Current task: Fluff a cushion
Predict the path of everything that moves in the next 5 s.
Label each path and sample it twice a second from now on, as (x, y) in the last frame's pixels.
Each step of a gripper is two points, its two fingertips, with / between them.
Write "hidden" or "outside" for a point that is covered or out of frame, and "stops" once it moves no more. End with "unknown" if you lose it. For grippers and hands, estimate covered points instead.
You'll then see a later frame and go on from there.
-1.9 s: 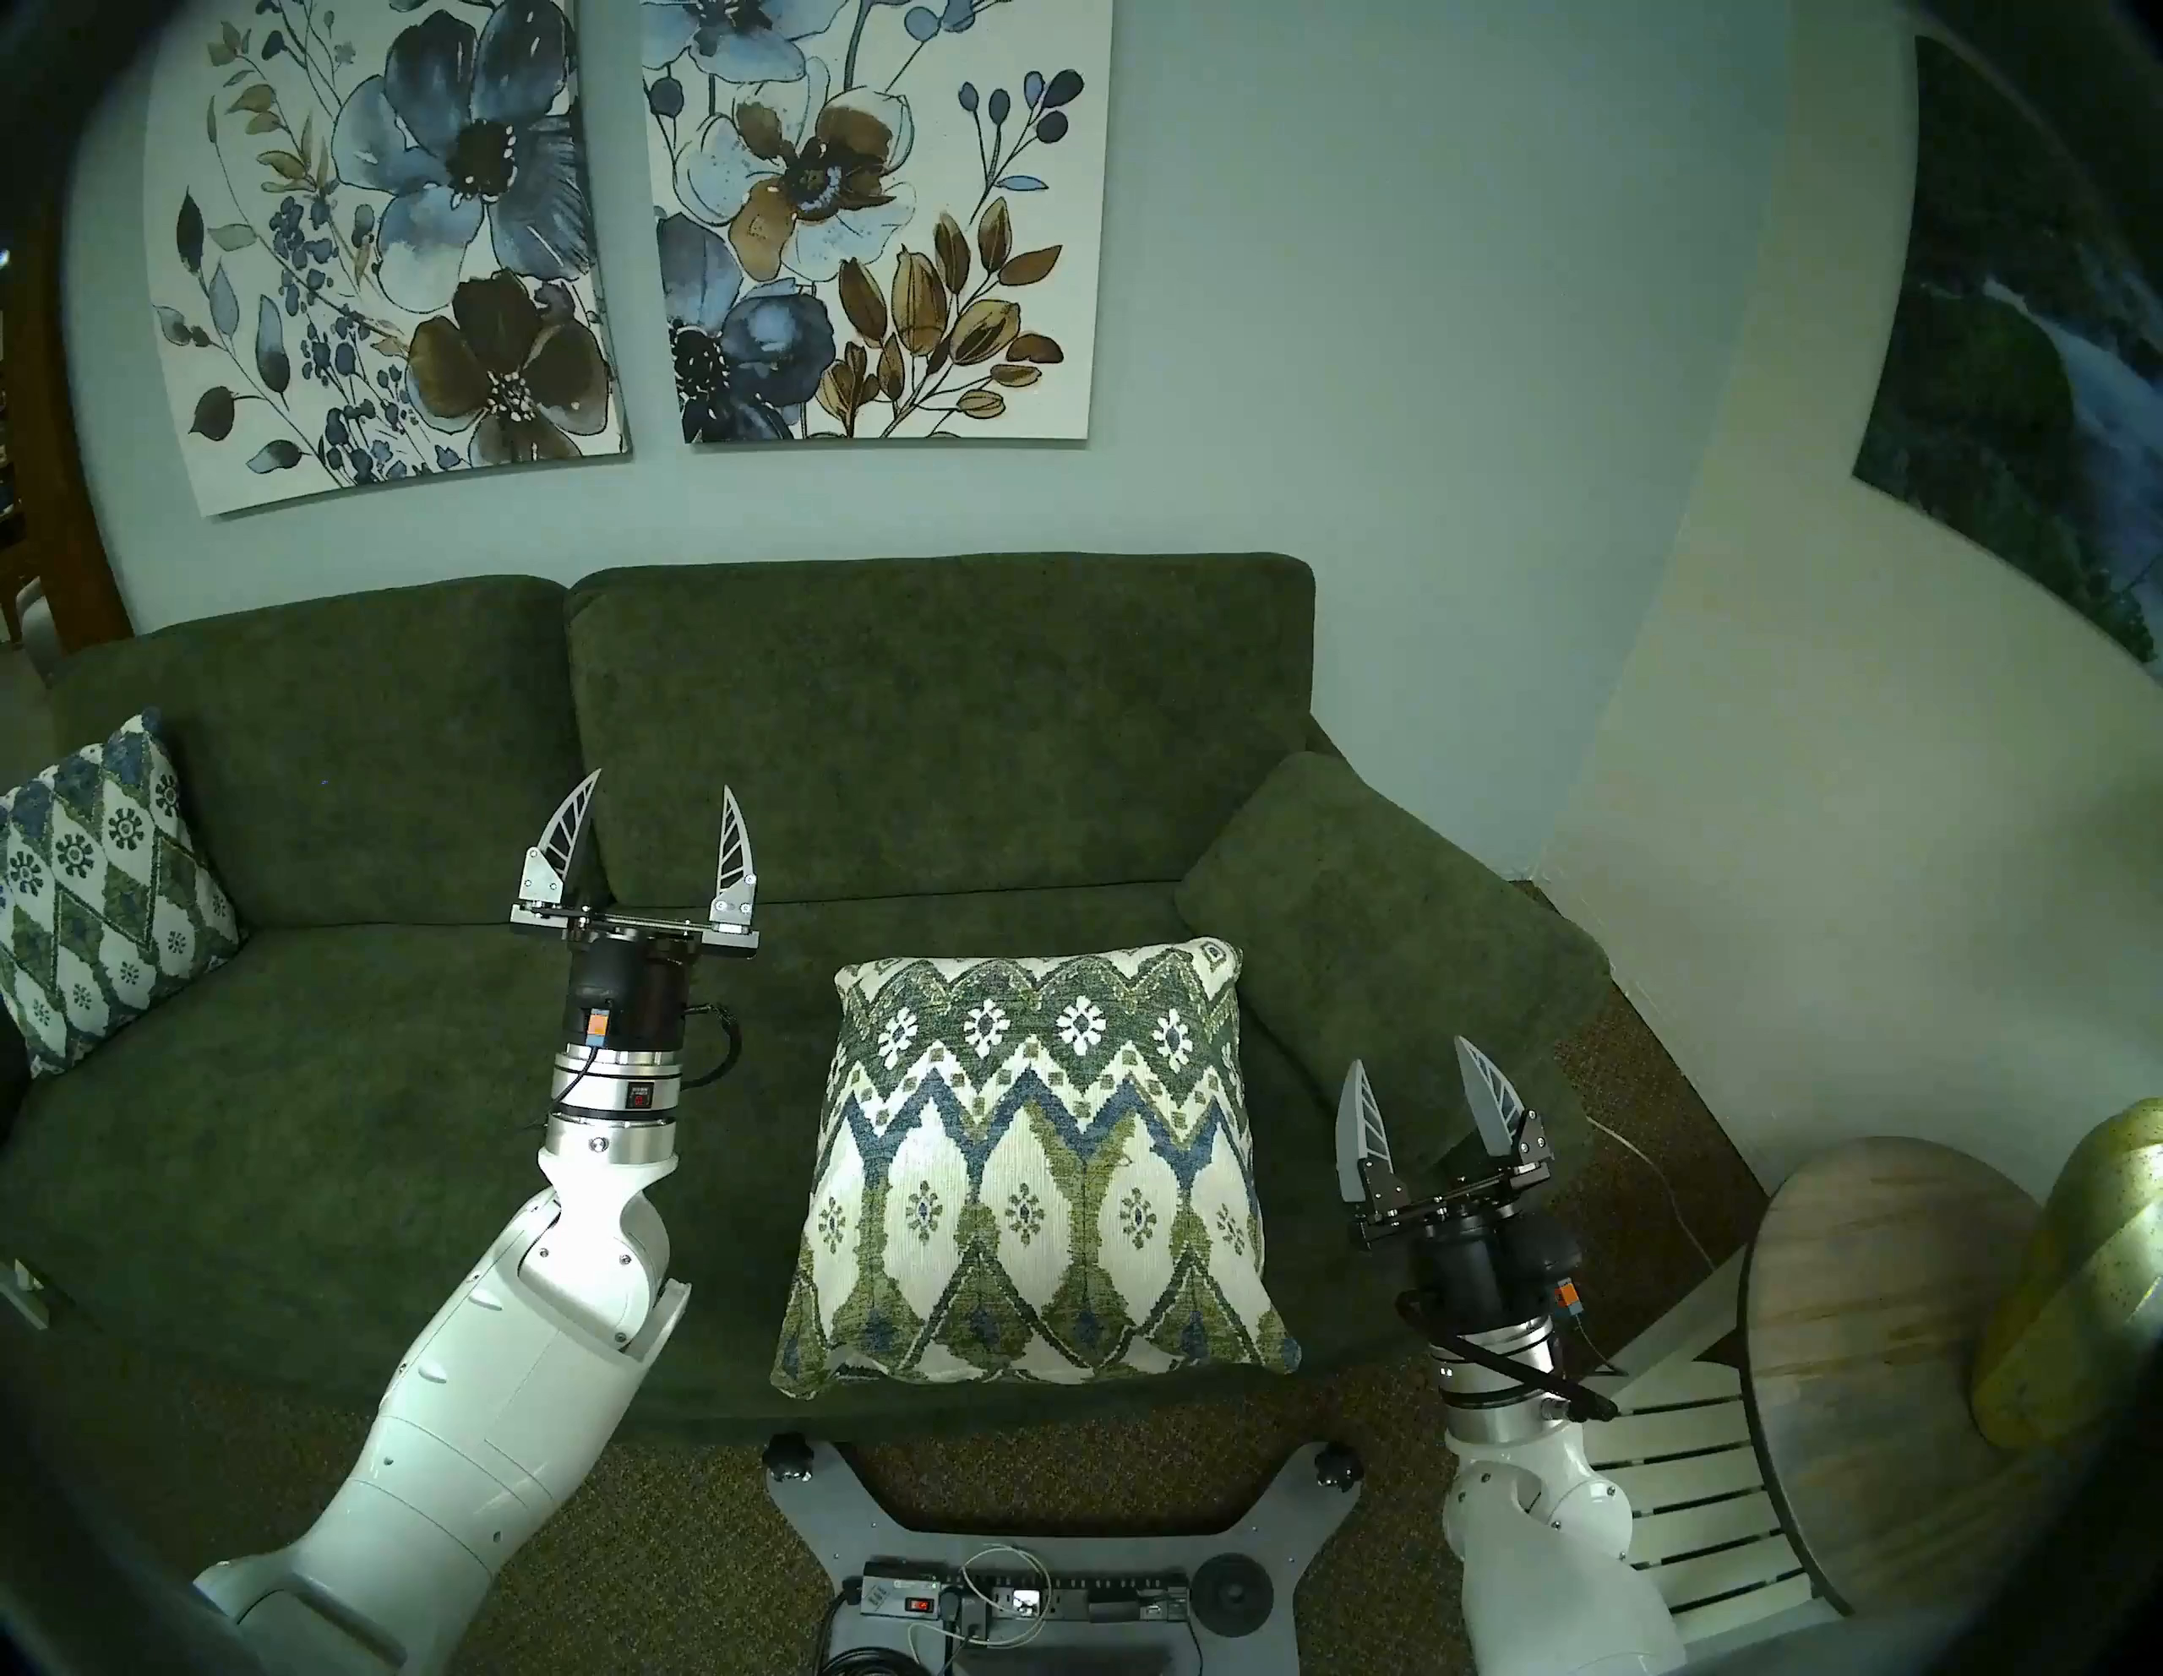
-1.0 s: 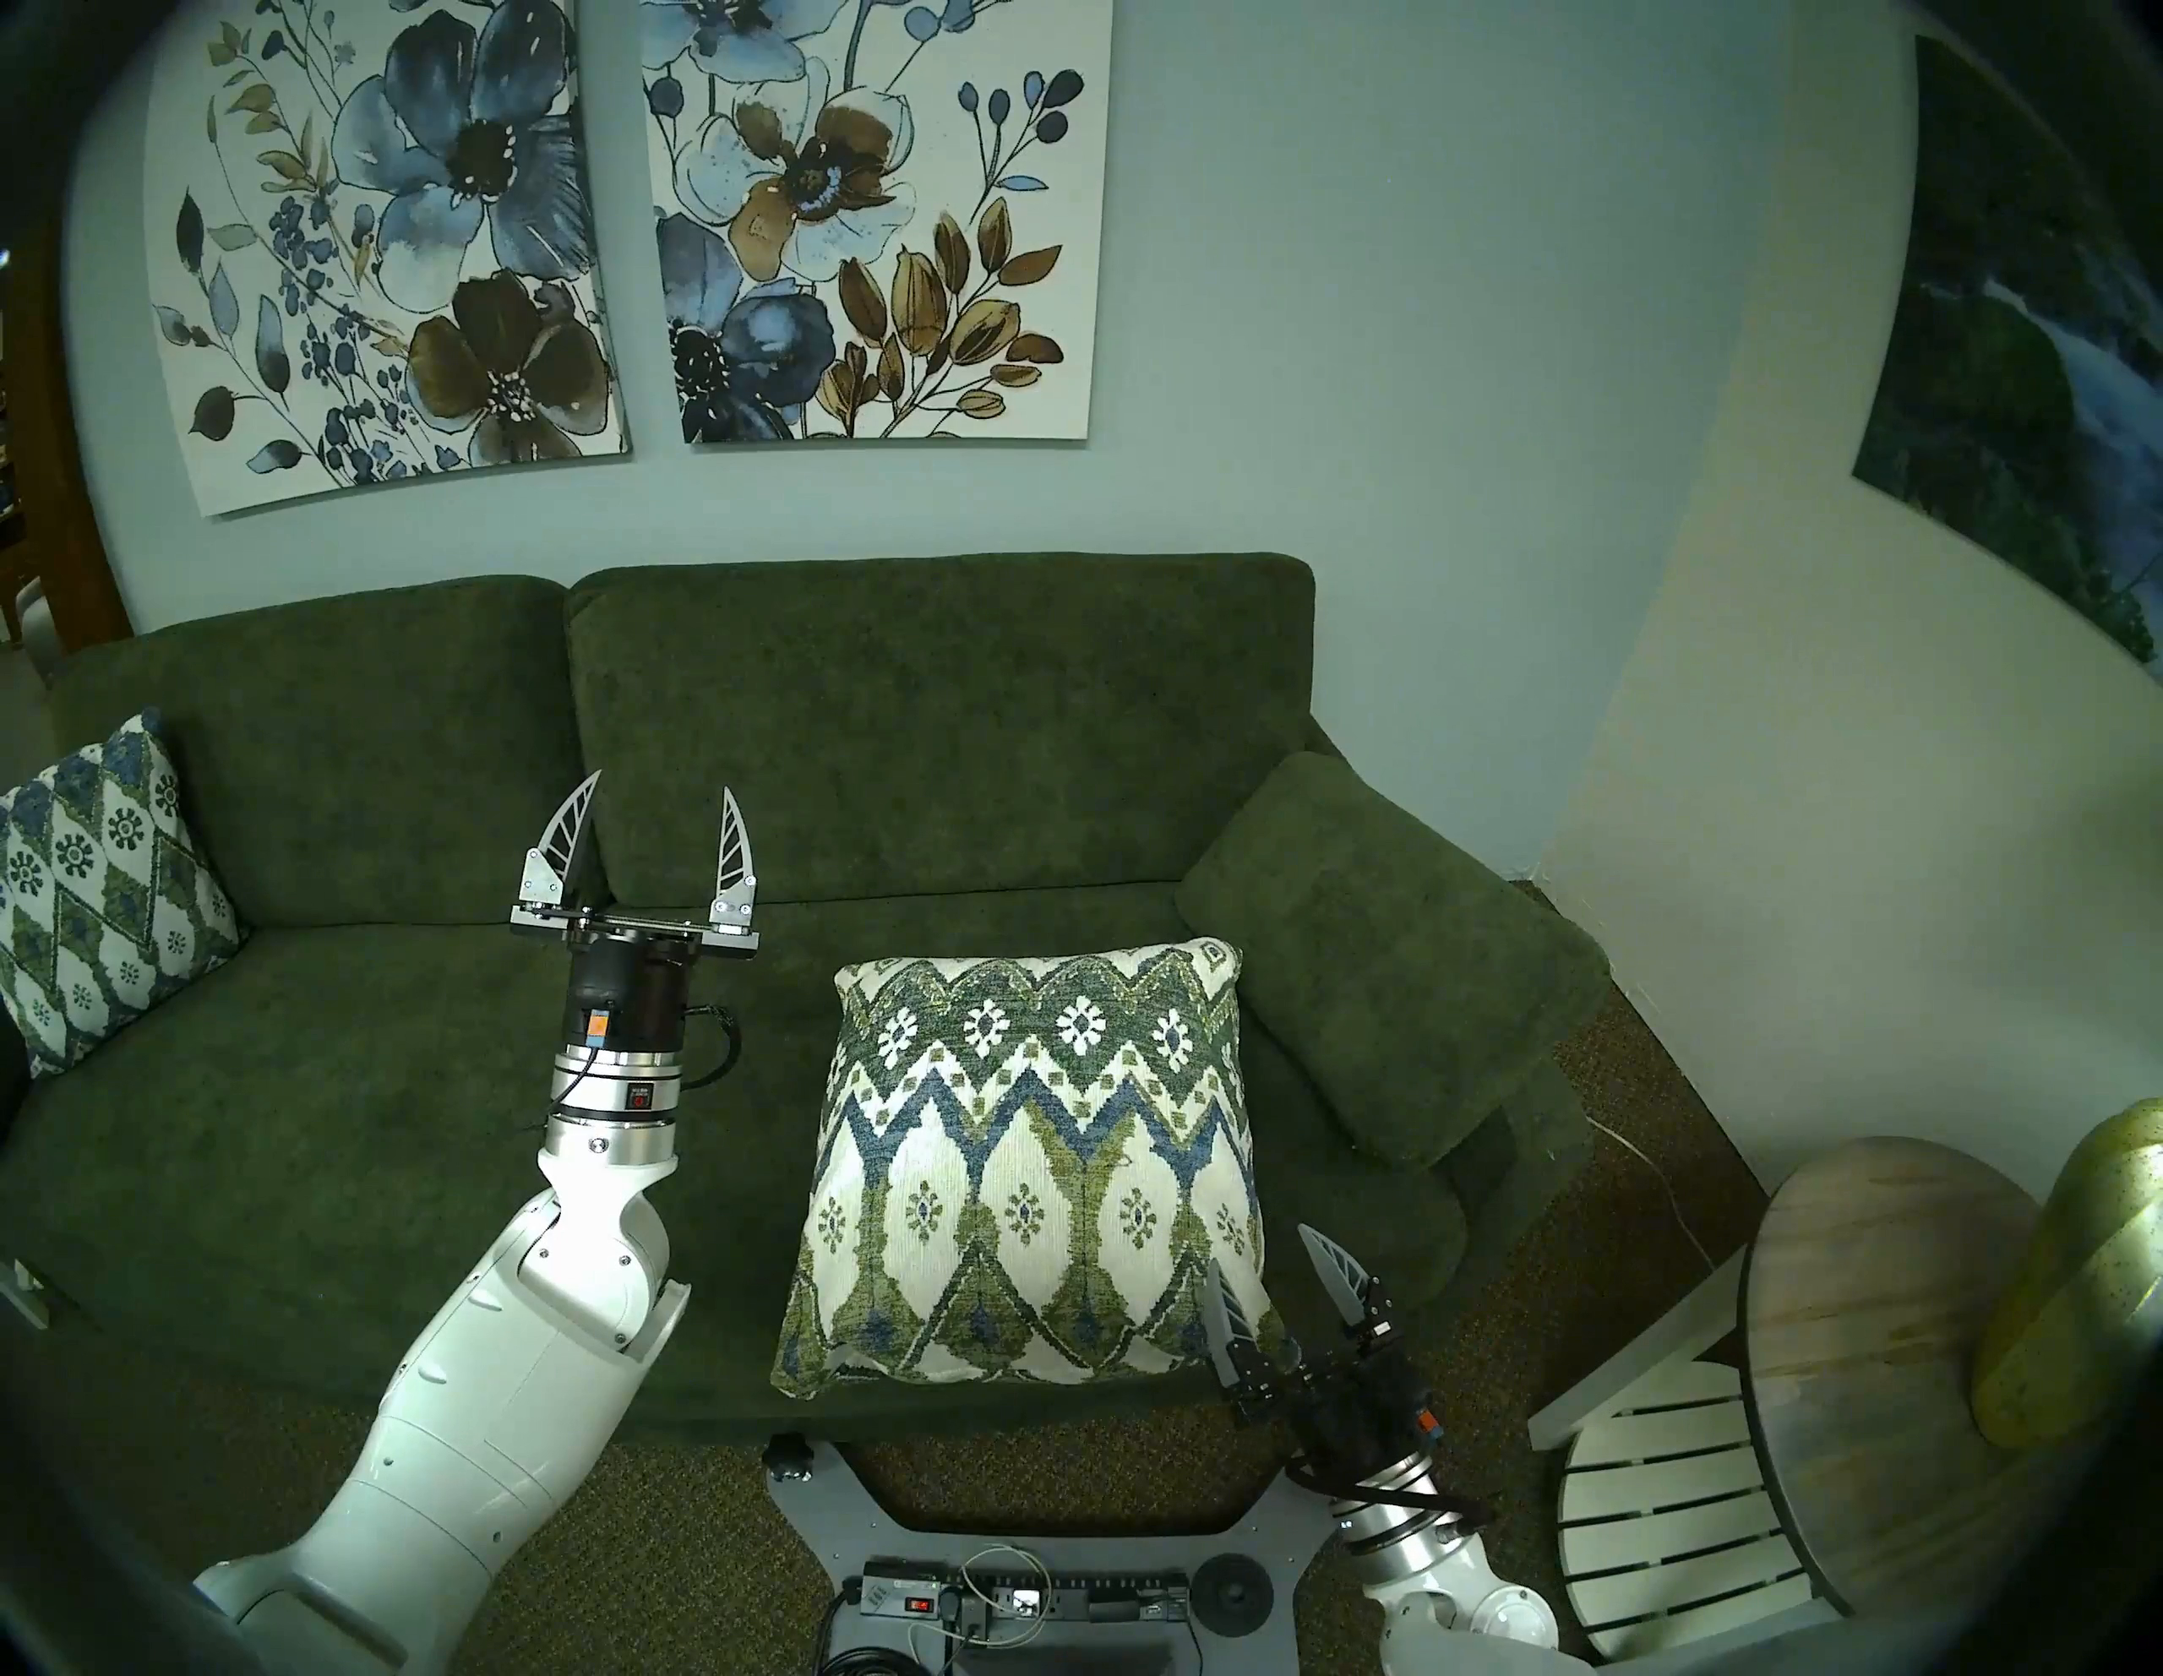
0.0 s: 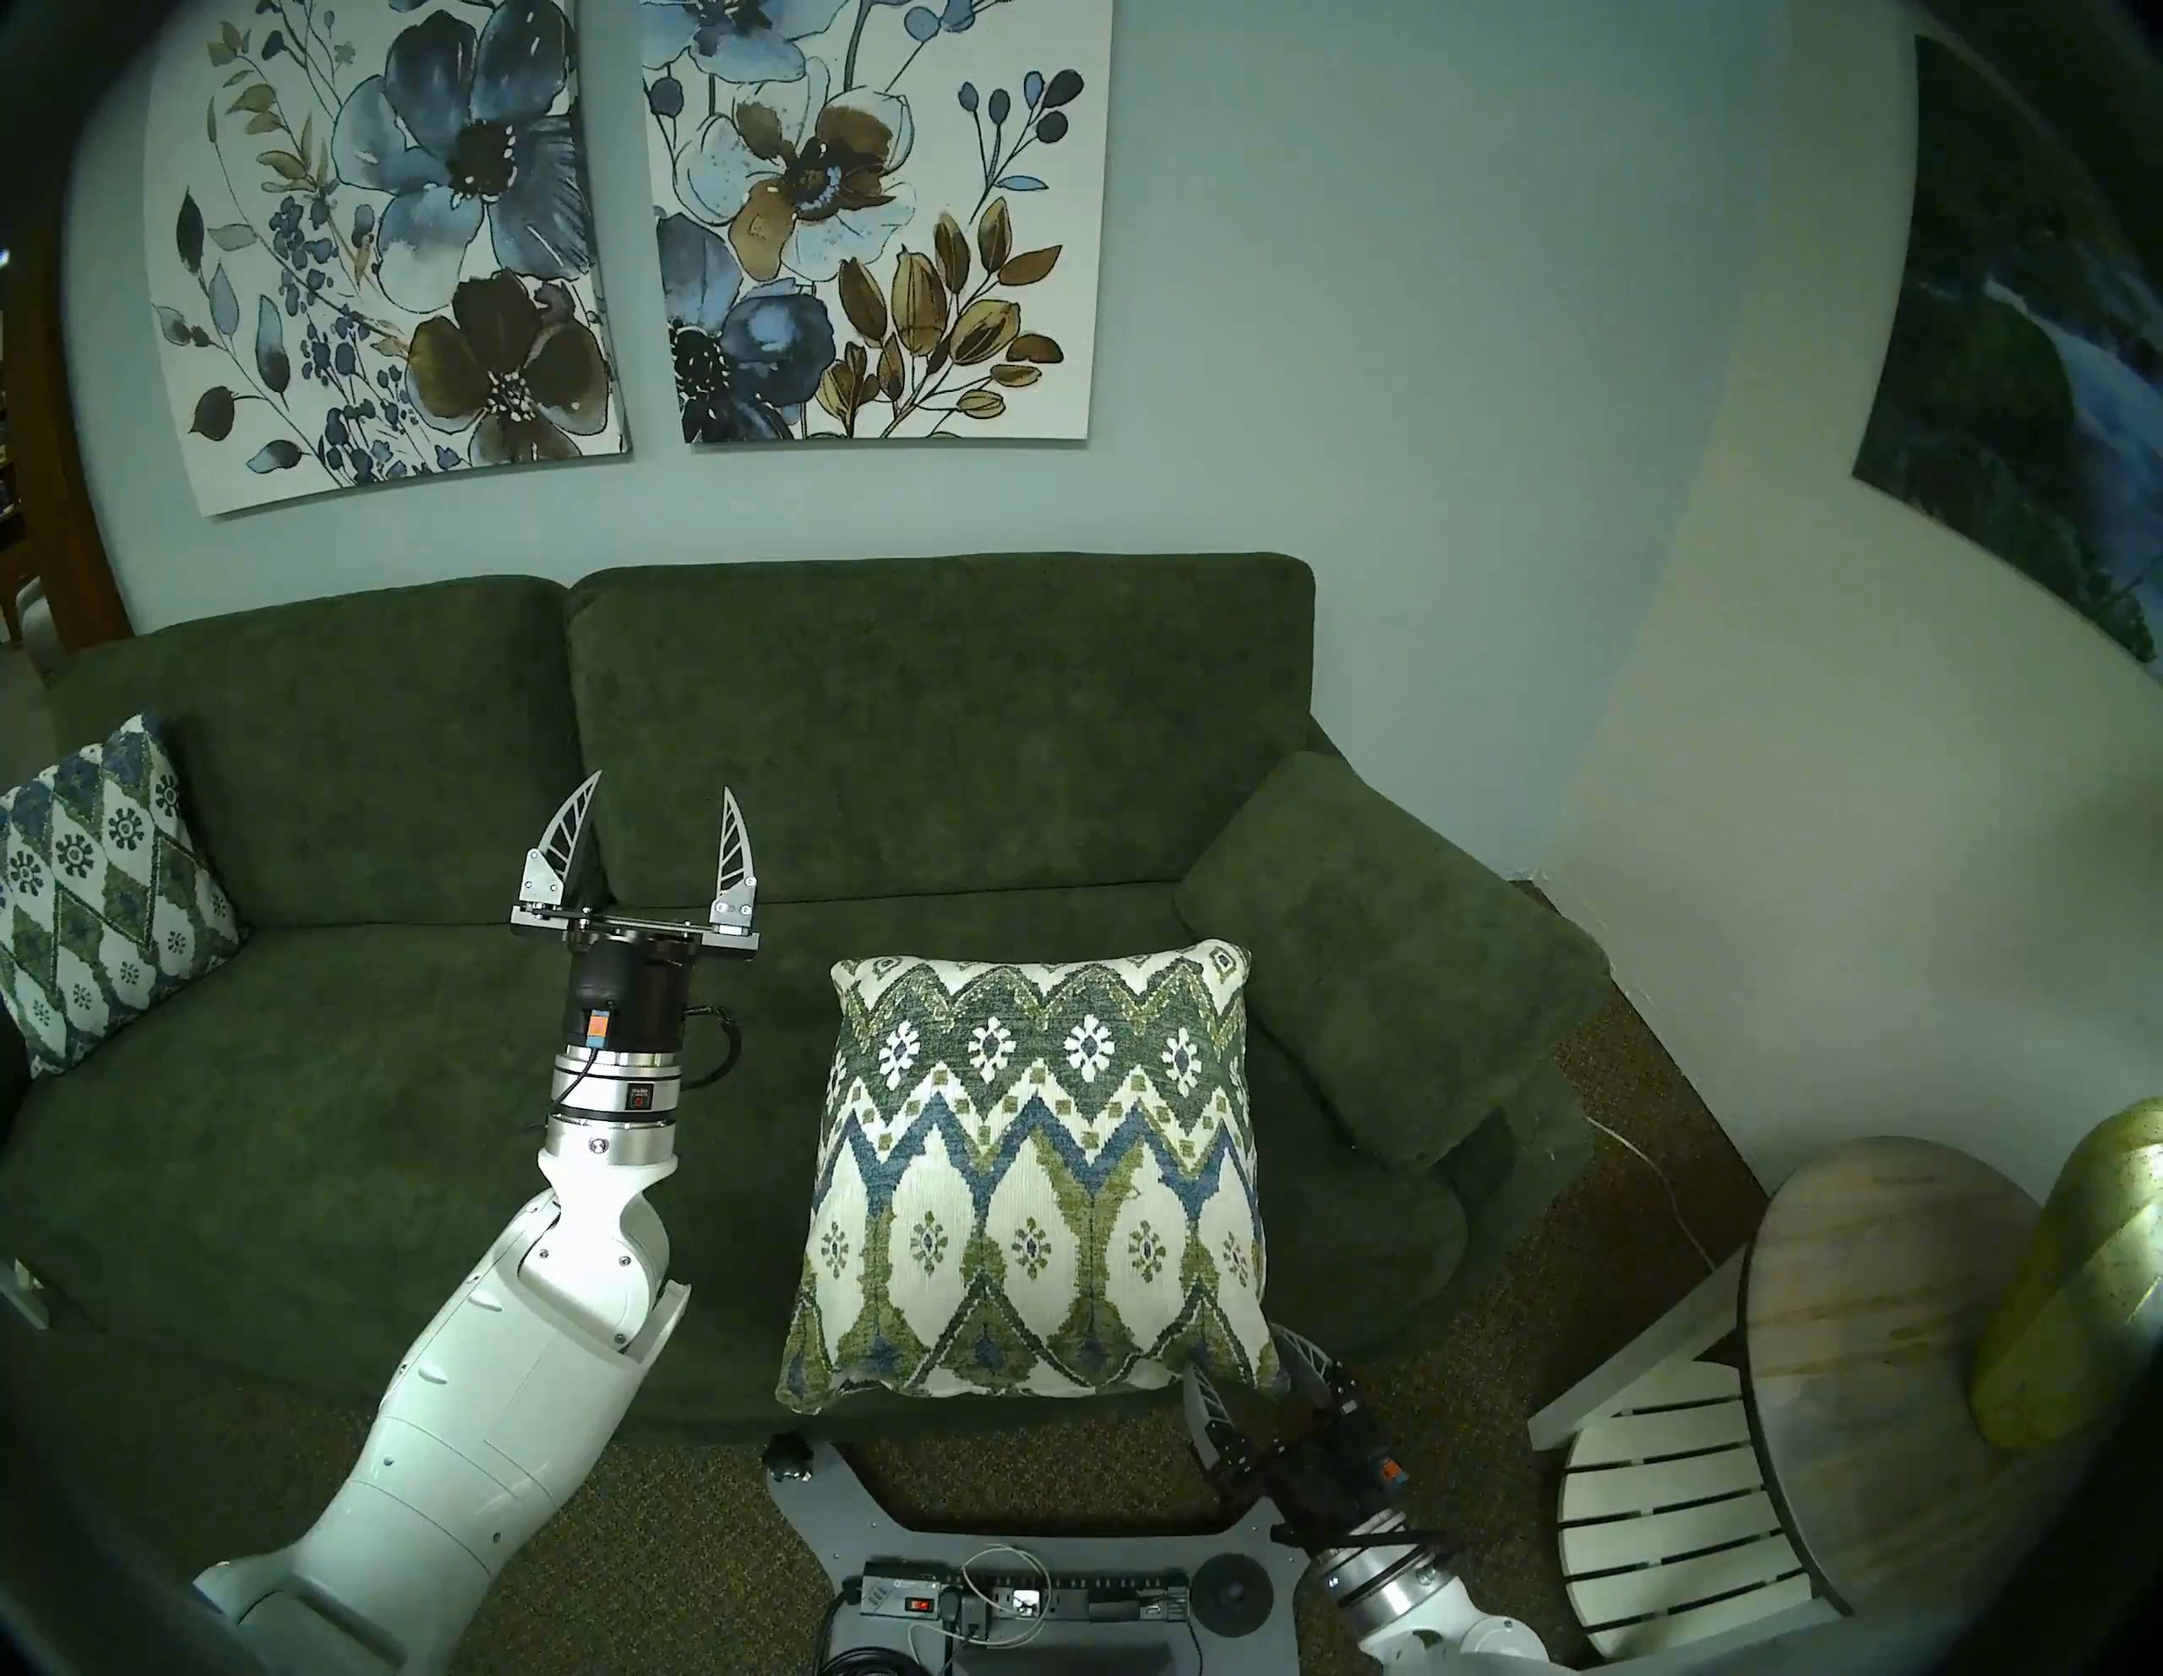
green and white patterned cushion: (1034, 1179) (1028, 1172) (1022, 1165) (1015, 1161) (1008, 1159) (1004, 1159) (1001, 1163) (999, 1167) (992, 1166) (981, 1153) (995, 1137)
robot's left gripper: (582, 835)/(707, 848) (582, 835)/(707, 848) (586, 834)/(712, 849) (800, 1009)/(915, 1052) (863, 1248)/(970, 1313) (737, 1320)/(841, 1381) (655, 1375)/(750, 1423) (722, 1307)/(812, 1348) (743, 1356)/(830, 1388) (722, 1324)/(786, 1346) (781, 1302)/(784, 1303)
robot's right gripper: (1292, 1369)/(1219, 1405) (1270, 1257)/(1197, 1287) (1212, 1311)/(1200, 1314) (1178, 1298)/(1167, 1303) (1168, 1298)/(1156, 1302) (1157, 1298)/(1145, 1303) (1152, 1298)/(1141, 1303) (1148, 1308)/(1137, 1314) (1154, 1338)/(1143, 1345) (1121, 1339)/(1110, 1346) (1118, 1337)/(1106, 1344)

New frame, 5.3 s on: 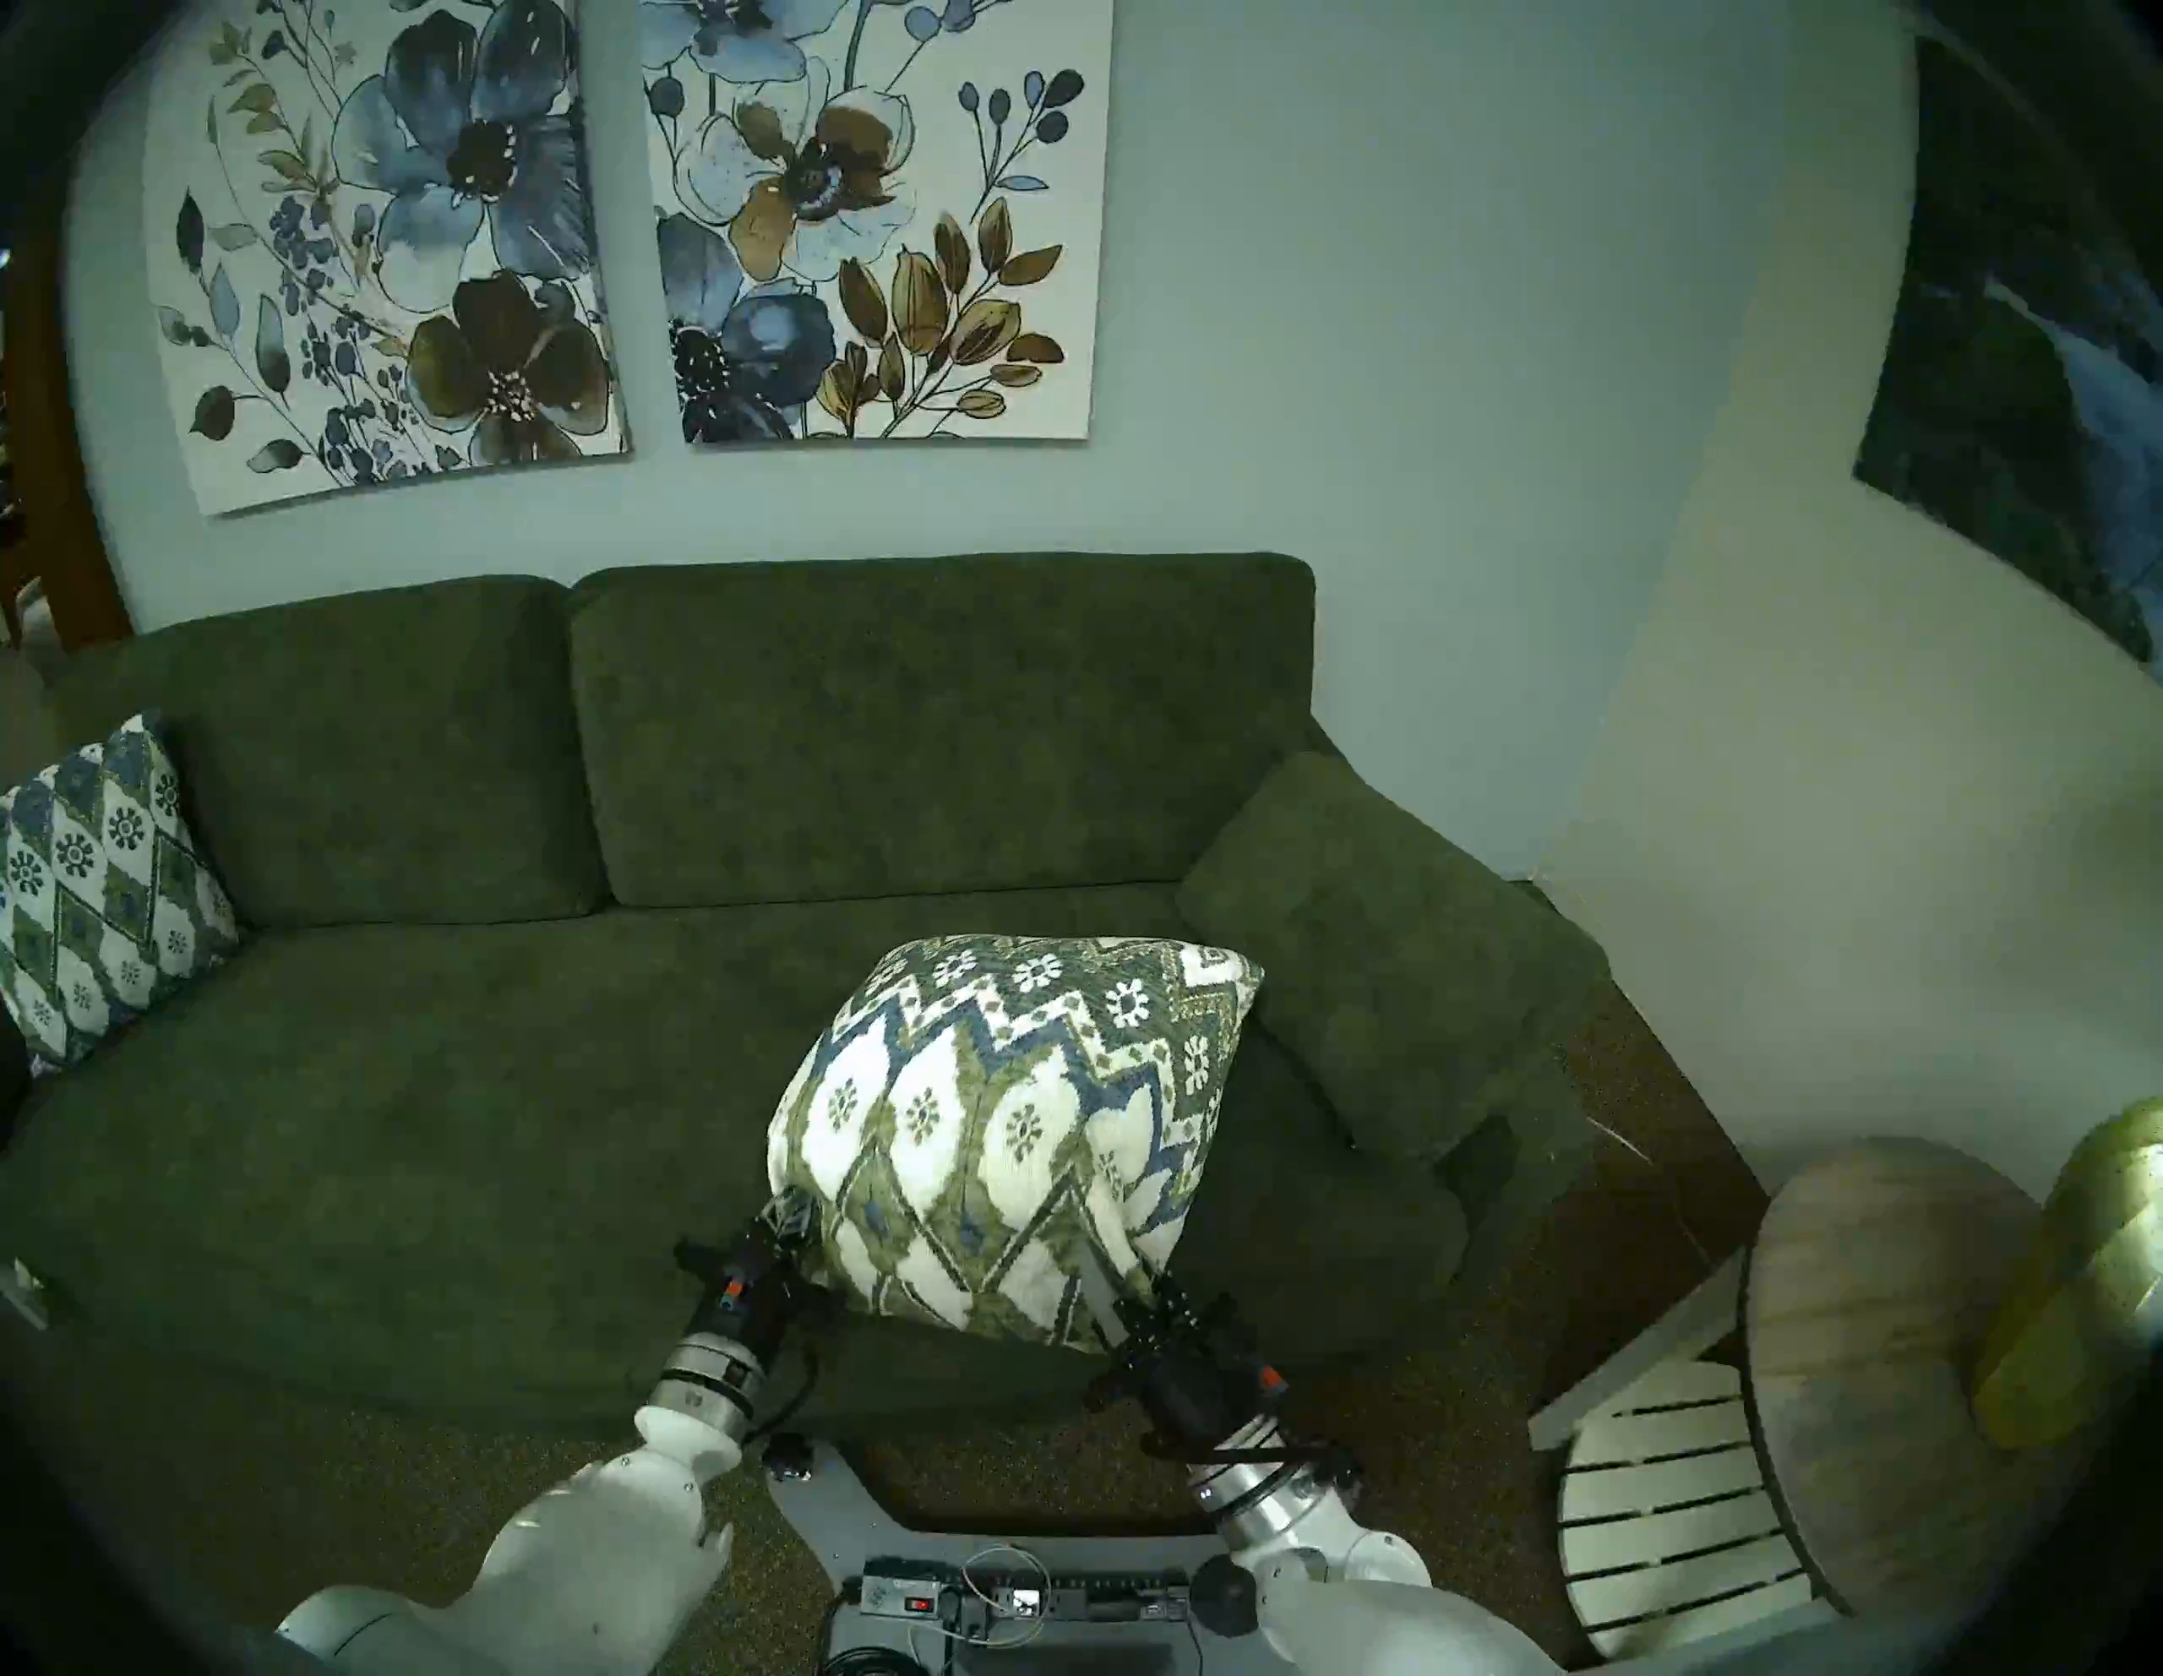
green and white patterned cushion: (1007, 1129) (1002, 986) (998, 844) (1000, 718) (1022, 807) (1025, 1041) (1027, 1109) (1031, 1062) (1034, 935) (1030, 795) (1031, 717)
robot's left gripper: (786, 1224)/(789, 1225) (773, 993)/(777, 993) (749, 810)/(754, 810) (710, 637)/(714, 637) (788, 729)/(792, 730) (825, 1054)/(829, 1055) (851, 1195)/(854, 1196) (856, 1084)/(859, 1084) (843, 887)/(846, 887) (813, 728)/(817, 728) (815, 616)/(819, 616)
robot's right gripper: (1124, 1284)/(1113, 1291) (1128, 1117)/(1116, 1123) (1149, 936)/(1137, 942) (1149, 773)/(1134, 779) (1163, 846)/(1150, 853) (1176, 1130)/(1166, 1136) (1177, 1283)/(1167, 1290) (1169, 1165)/(1158, 1172) (1190, 985)/(1178, 992) (1195, 836)/(1183, 843) (1213, 764)/(1201, 771)

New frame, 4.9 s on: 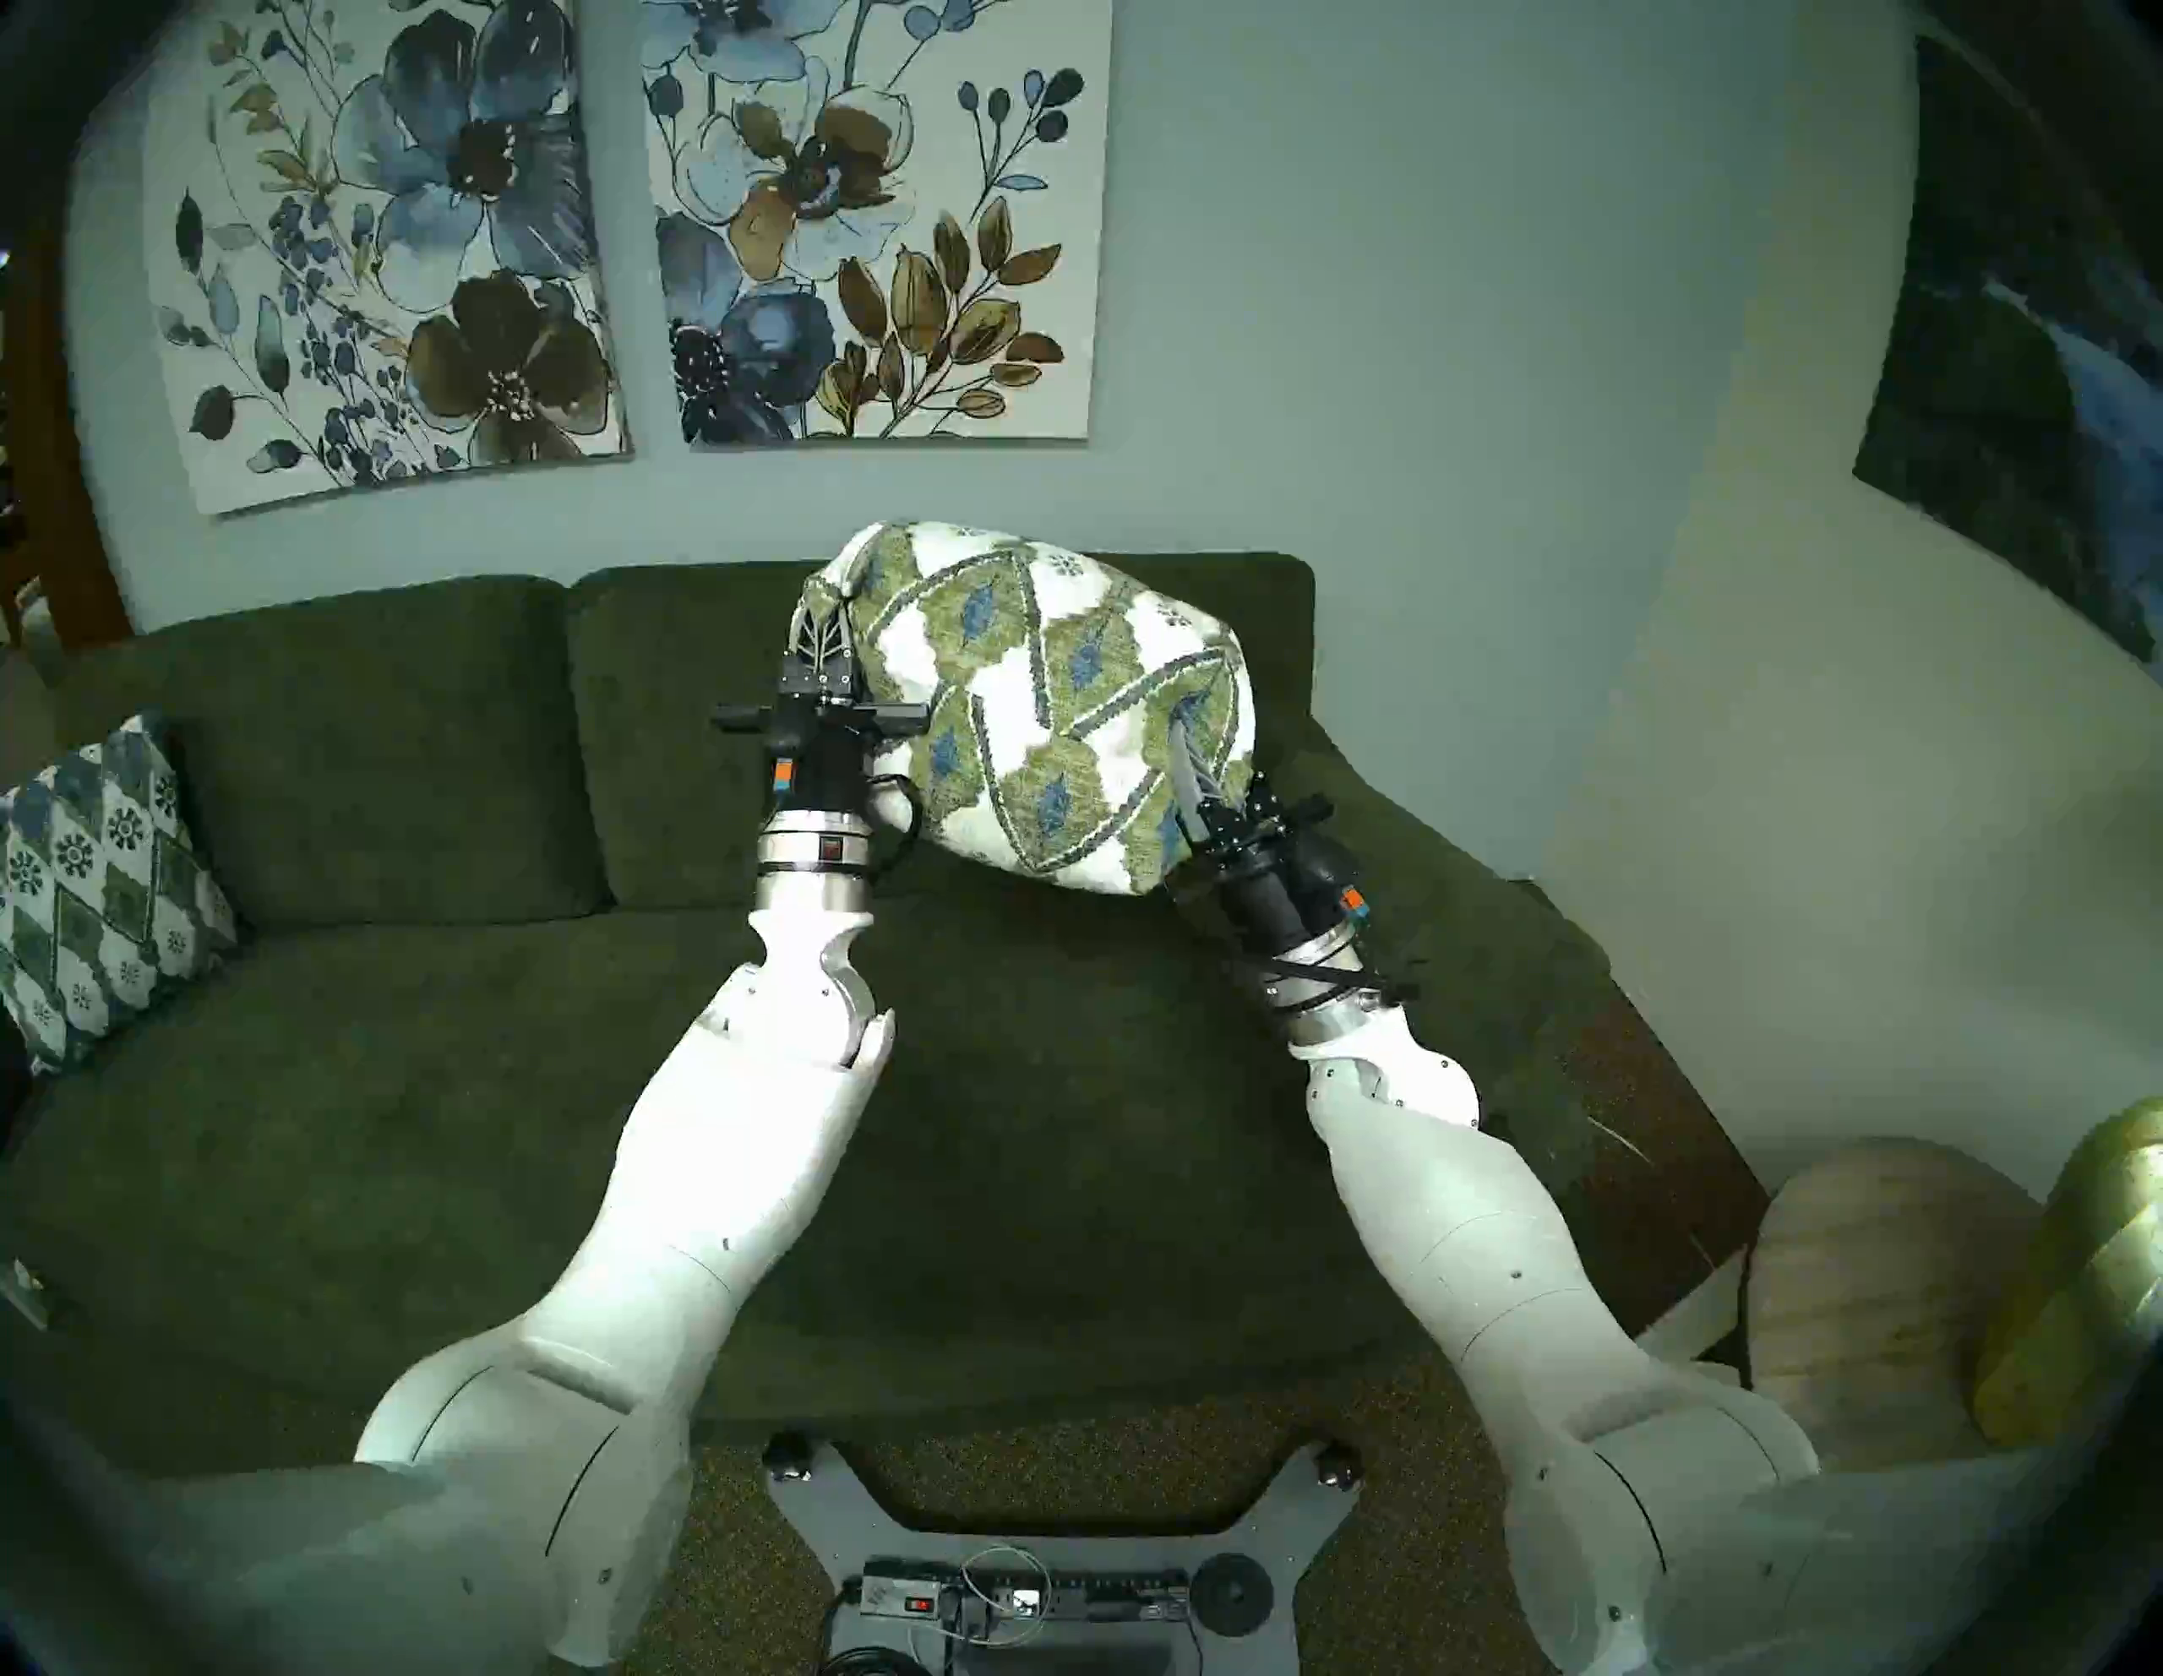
green and white patterned cushion: (1034, 703) (1021, 774) (1007, 1054) (1003, 1015) (998, 975) (994, 936) (988, 861) (977, 904) (958, 1047) (946, 1102) (940, 1116)
robot's left gripper: (815, 636)/(819, 636) (805, 703)/(808, 703) (832, 1051)/(835, 1052) (842, 1214)/(845, 1214) (834, 1063)/(837, 1063) (804, 895)/(808, 894) (788, 810)/(791, 810) (769, 811)/(773, 811) (769, 1051)/(772, 1051) (777, 1207)/(781, 1207) (782, 1223)/(786, 1223)
robot's right gripper: (1211, 775)/(1198, 782) (1199, 859)/(1187, 866) (1184, 1132)/(1174, 1138) (1163, 1276)/(1153, 1281) (1154, 1123)/(1144, 1128) (1164, 963)/(1153, 968) (1166, 902)/(1155, 907) (1152, 960)/(1141, 965) (1148, 1136)/(1138, 1141) (1147, 1251)/(1137, 1256) (1147, 1258)/(1137, 1263)

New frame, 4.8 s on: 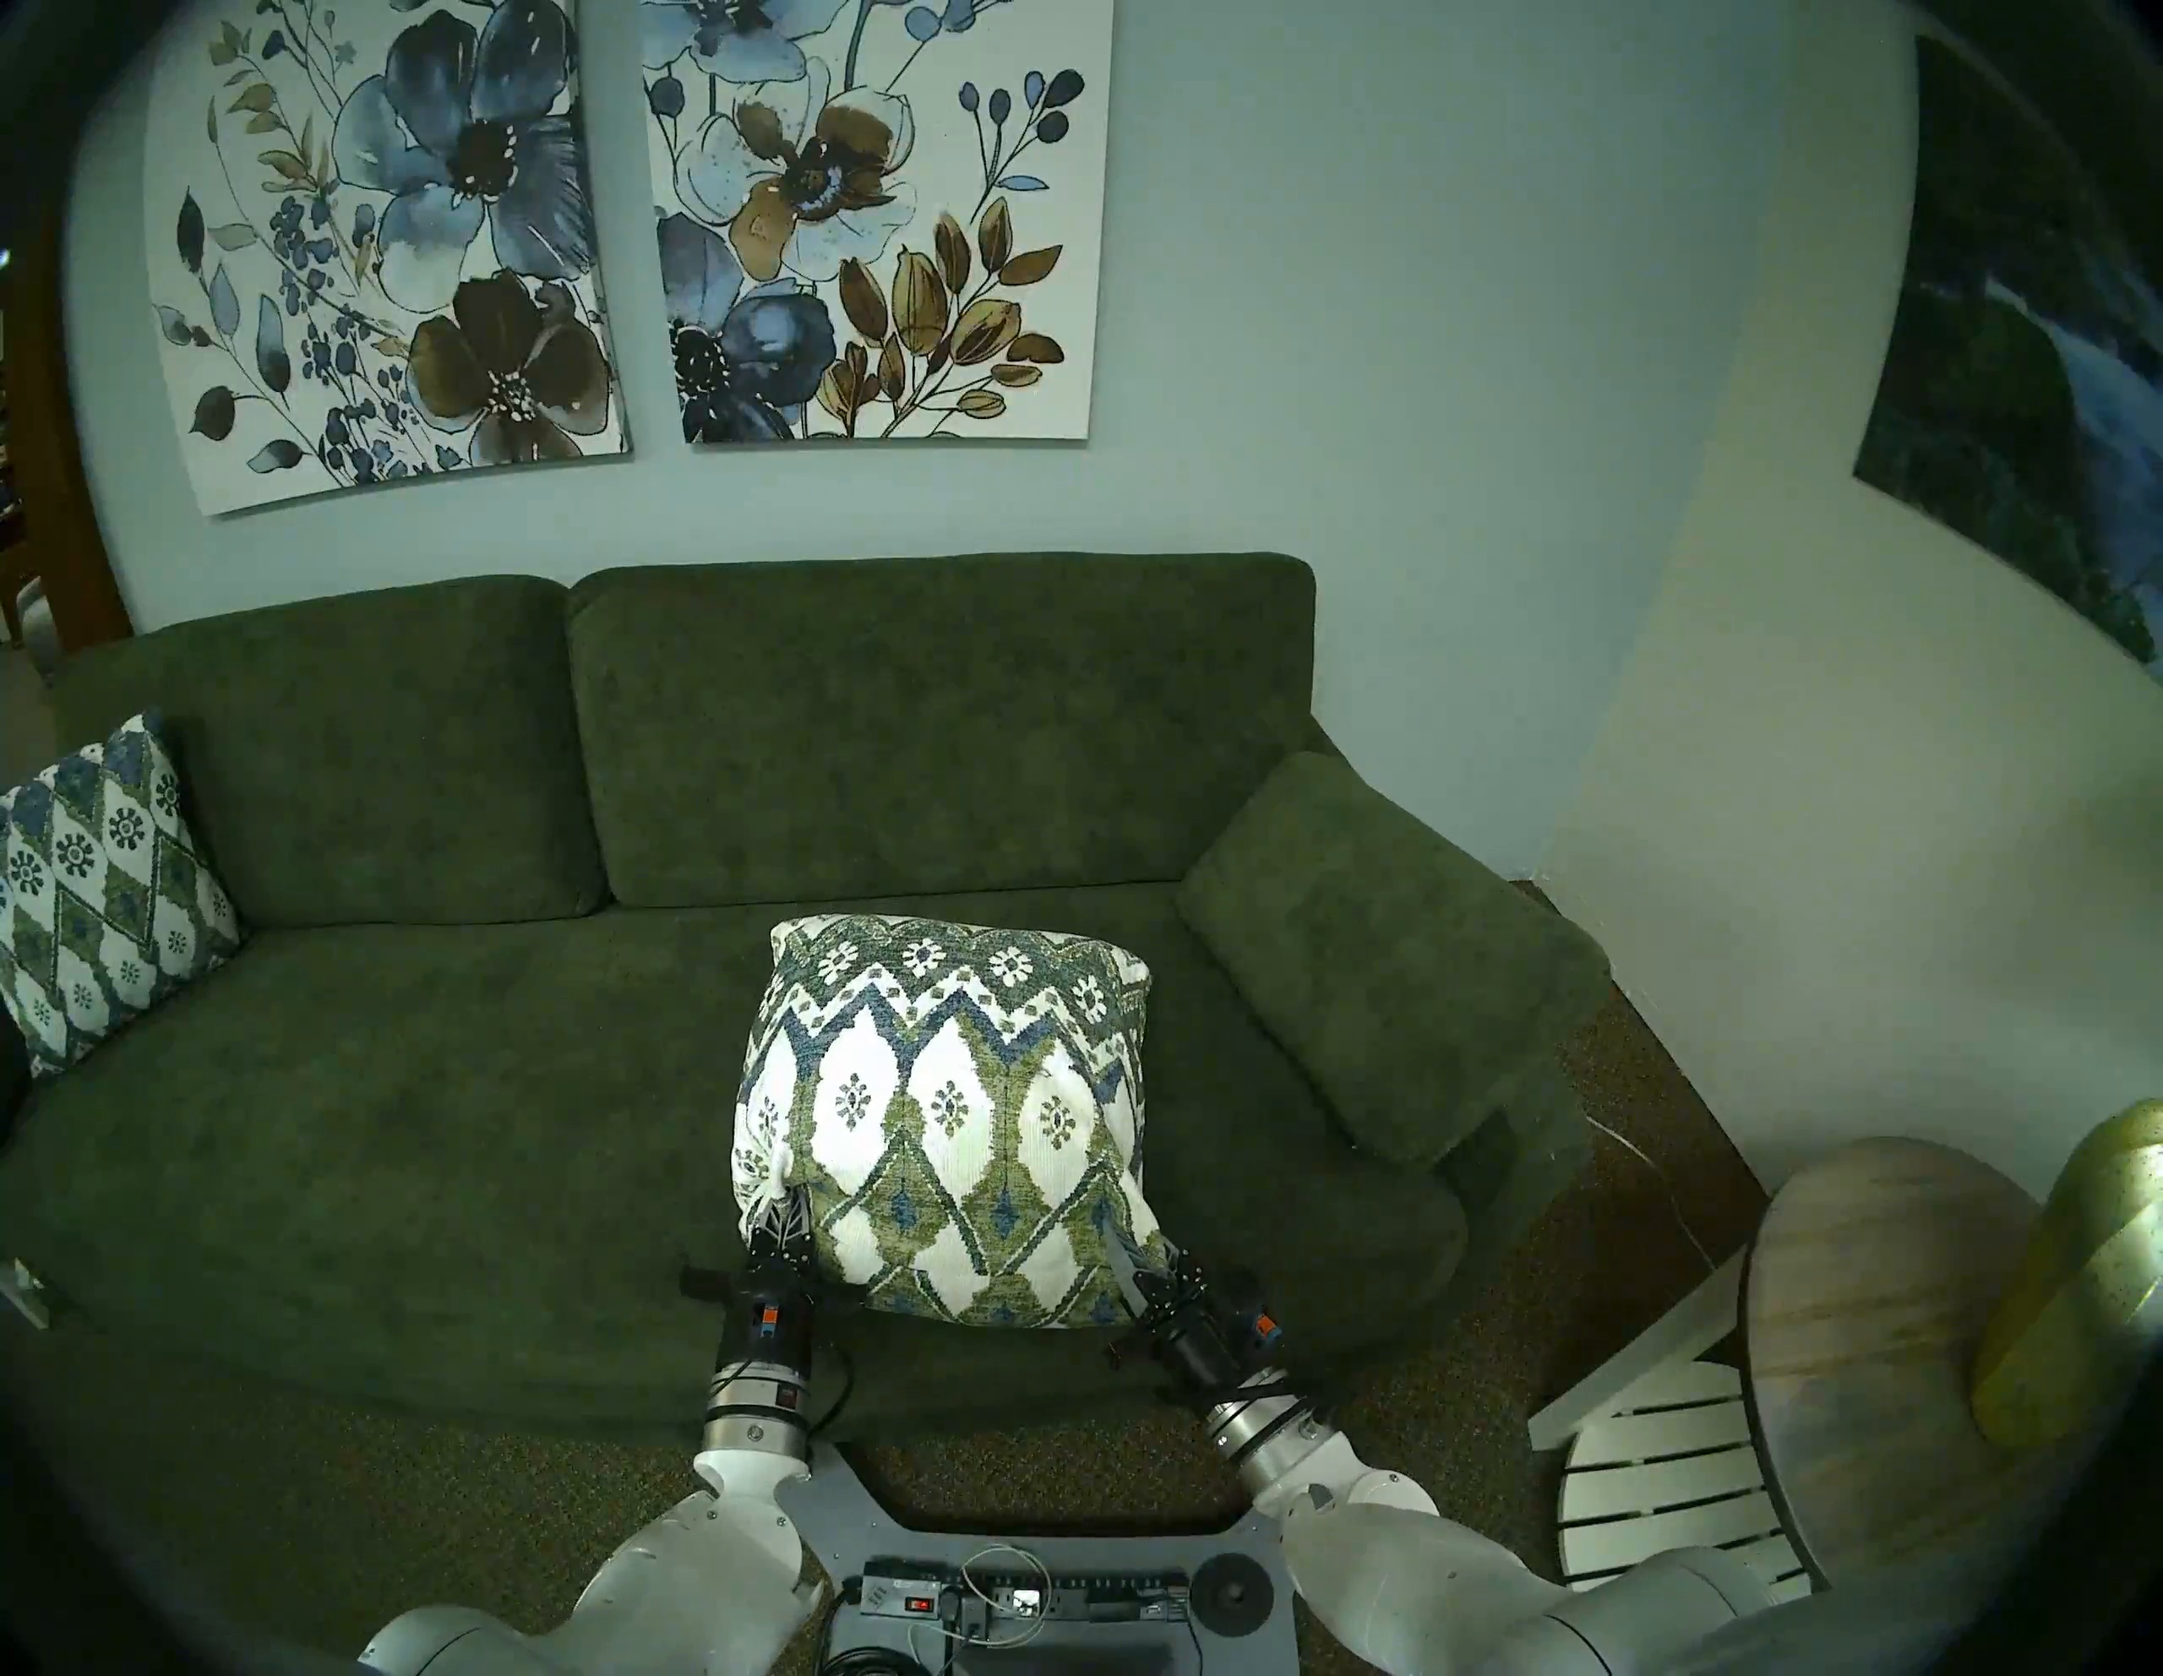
green and white patterned cushion: (943, 1115) (936, 1118) (936, 1112) (958, 1064) (982, 1043) (1009, 1006) (1029, 982) (1017, 1011) (1005, 1039) (998, 1059) (997, 1067)
robot's left gripper: (781, 1222)/(784, 1223) (774, 1223)/(778, 1223) (786, 1210)/(789, 1210) (825, 1185)/(829, 1185) (822, 1173)/(902, 1180) (883, 1084)/(965, 1093) (962, 1013)/(1049, 1027) (950, 995)/(1046, 1014) (935, 1024)/(1040, 1051) (926, 984)/(1042, 1022) (777, 848)/(907, 886)
robot's right gripper: (1147, 1260)/(1137, 1265) (1157, 1260)/(1145, 1265) (1183, 1198)/(1114, 1234) (1225, 1043)/(1155, 1079) (1300, 899)/(1224, 934) (1268, 916)/(1190, 955) (1214, 972)/(1136, 1013) (1136, 1048)/(1060, 1095) (1267, 873)/(1184, 909) (1313, 876)/(1230, 909) (1235, 855)/(1152, 898)

